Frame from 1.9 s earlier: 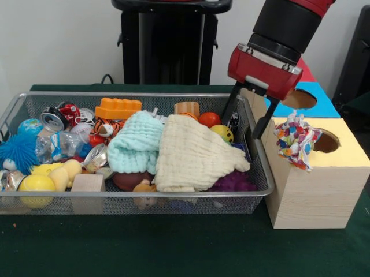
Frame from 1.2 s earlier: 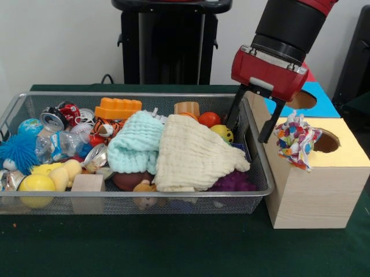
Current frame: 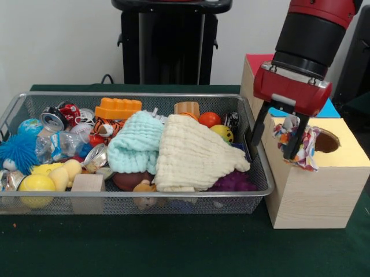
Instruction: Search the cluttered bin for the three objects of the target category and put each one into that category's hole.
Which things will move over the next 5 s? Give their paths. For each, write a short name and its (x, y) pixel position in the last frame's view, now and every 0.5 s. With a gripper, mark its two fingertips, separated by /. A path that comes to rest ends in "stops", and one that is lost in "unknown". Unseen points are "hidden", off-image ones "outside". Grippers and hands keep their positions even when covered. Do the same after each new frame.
colorful crumpled paper: (297, 142) (296, 143) (301, 135) (310, 133) (323, 134) (323, 134) (324, 134) (325, 132) (325, 132) (323, 132) (320, 135)
gripper: (279, 155)/(254, 145) (271, 159)/(249, 149) (269, 147)/(248, 136) (281, 138)/(259, 127) (292, 133)/(269, 123) (304, 134)/(280, 125) (318, 129)/(295, 119) (318, 123)/(296, 114) (318, 124)/(296, 114) (315, 124)/(293, 114) (302, 128)/(281, 117)

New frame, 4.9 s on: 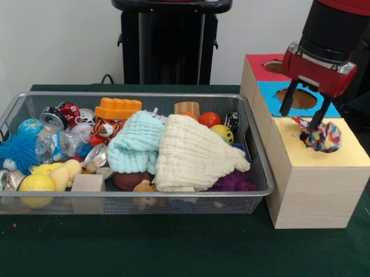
colorful crumpled paper: (320, 135) (317, 137) (317, 137) (317, 137) (317, 137) (317, 137) (317, 137) (317, 137) (316, 138) (315, 144) hidden
gripper: (305, 126)/(284, 116) (294, 137)/(273, 126) (293, 138)/(272, 127) (290, 137)/(275, 129) (277, 136)/(277, 136) (281, 132)/(281, 132) (295, 120)/(295, 120) (312, 122)/(312, 122) (319, 132)/(319, 132) (314, 155)/(314, 155) (313, 158)/(313, 158)

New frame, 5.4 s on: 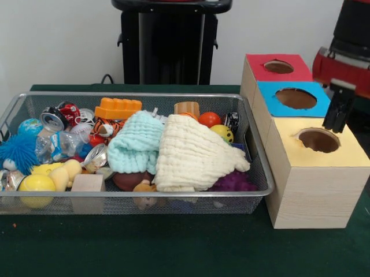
cream cloth: (194, 155) (194, 155) (194, 155) (194, 155) (194, 155) (194, 155) (194, 155) (194, 155) (190, 153) (190, 154) (185, 155)
gripper: (329, 127)/(329, 127) (315, 87)/(315, 87) (272, 85)/(272, 85) (226, 105)/(217, 100) (202, 114)/(180, 100) (200, 140)/(180, 128) (199, 152)/(188, 146) (194, 150)/(194, 150) (196, 155)/(183, 147) (198, 158)/(180, 146) (187, 169)/(170, 158)

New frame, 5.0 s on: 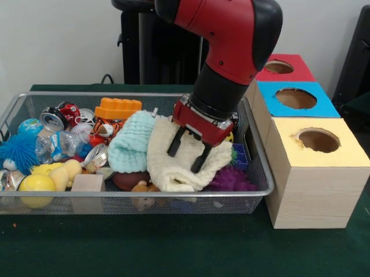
cream cloth: (185, 155) (182, 160) (177, 152) (151, 123) (132, 86) (118, 67) (116, 70) (121, 111) (127, 139) (133, 145) (133, 144)
gripper: (187, 169)/(170, 158) (173, 174)/(173, 174) (166, 159)/(166, 159) (156, 96)/(156, 96) (126, 41)/(126, 41) (115, 25)/(115, 25) (112, 28)/(112, 28) (111, 81)/(111, 81) (143, 125)/(133, 117) (161, 139)/(147, 129) (174, 136)/(158, 126)

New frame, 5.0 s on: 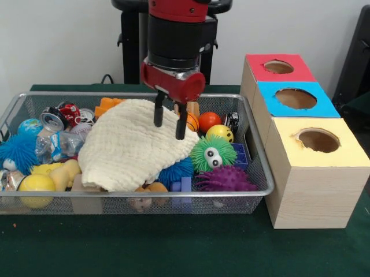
cream cloth: (133, 144) (133, 144) (133, 144) (133, 144) (132, 145) (126, 151) (125, 155) stops
light blue cloth: hidden hidden hidden hidden hidden (139, 135) (143, 139) stops
colorful crumpled paper: hidden hidden hidden hidden hidden (150, 130) (150, 137) stops
gripper: (180, 135)/(163, 126) (246, 123)/(225, 115) (235, 122)/(216, 113) (195, 137)/(179, 127) (165, 155)/(149, 144) (162, 137)/(144, 125) (158, 103)/(138, 91) (115, 114)/(95, 102) (131, 115)/(111, 103) (176, 103)/(154, 92) (168, 113)/(147, 102)

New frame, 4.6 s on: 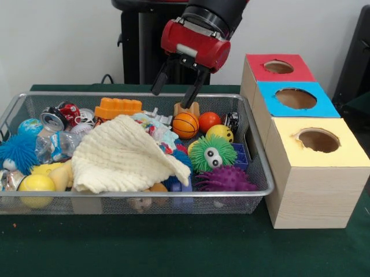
cream cloth: (124, 156) (124, 156) (124, 157) (124, 157) (124, 158) (124, 157) (124, 156) (125, 155) (128, 154) (145, 147) (150, 158)
colorful crumpled paper: (150, 140) (150, 140) (150, 140) (149, 142) (150, 143) (149, 143) (147, 144) (148, 144) (160, 134) (177, 113) (198, 123)
gripper: (176, 103)/(154, 92) (166, 114)/(146, 103) (147, 130)/(129, 119) (152, 135)/(134, 124) (164, 136)/(145, 125) (161, 137)/(143, 126) (150, 140)/(140, 133) (144, 138)/(144, 138) (157, 127)/(157, 127) (170, 101)/(170, 101) (199, 111)/(199, 111)

